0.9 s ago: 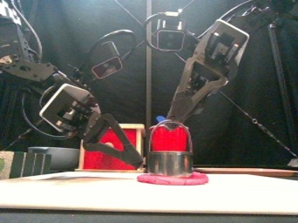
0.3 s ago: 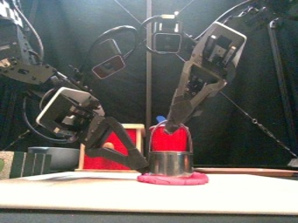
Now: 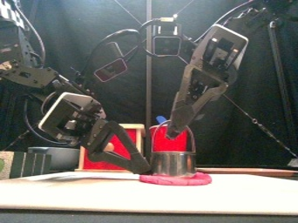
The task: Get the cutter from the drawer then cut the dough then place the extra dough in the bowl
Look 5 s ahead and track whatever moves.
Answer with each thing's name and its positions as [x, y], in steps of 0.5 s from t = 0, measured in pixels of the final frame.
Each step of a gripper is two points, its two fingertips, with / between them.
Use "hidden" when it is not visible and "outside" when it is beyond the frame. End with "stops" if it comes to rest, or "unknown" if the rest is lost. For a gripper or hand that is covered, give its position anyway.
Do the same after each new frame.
metal round cutter with handle: [174, 154] [174, 153] [169, 132] [211, 124] [239, 150] [245, 158] stops
pink dough: [176, 178] [176, 177] [173, 163] [173, 176] [163, 177] [160, 178] [160, 178] [160, 178] [156, 160] [152, 142] [139, 108]
left gripper: [149, 173]/[151, 171] [150, 174]/[152, 171] [149, 175]/[152, 172] [144, 175]/[147, 173] [134, 167]/[137, 165] [134, 147]/[138, 144] [140, 157]/[145, 154] [148, 176]/[153, 173] [148, 148]/[153, 145] [148, 119]/[152, 117] [137, 87]/[139, 85]
right gripper: [171, 138]/[167, 137] [169, 137]/[165, 135] [169, 119]/[164, 117] [209, 111]/[204, 110] [232, 134]/[227, 133] [225, 132]/[219, 133] [219, 132]/[213, 131] [216, 134]/[210, 132] [213, 131]/[207, 129] [209, 129]/[204, 126] [208, 128]/[203, 126]

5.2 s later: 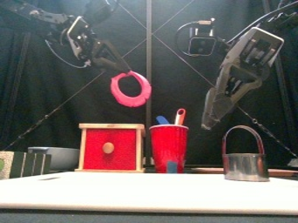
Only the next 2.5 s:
pink dough: [131, 89] [81, 89] [61, 137] hidden hidden hidden
left gripper: [128, 73]/[130, 71] [80, 74]/[82, 72] [64, 122]/[67, 121] [69, 113]/[71, 111] [73, 104]/[75, 100] [78, 95]/[80, 90]
right gripper: [208, 129]/[203, 127] [207, 129]/[202, 127] [208, 129]/[203, 127] [200, 118]/[195, 116] [192, 107]/[187, 104] [183, 96]/[179, 93]

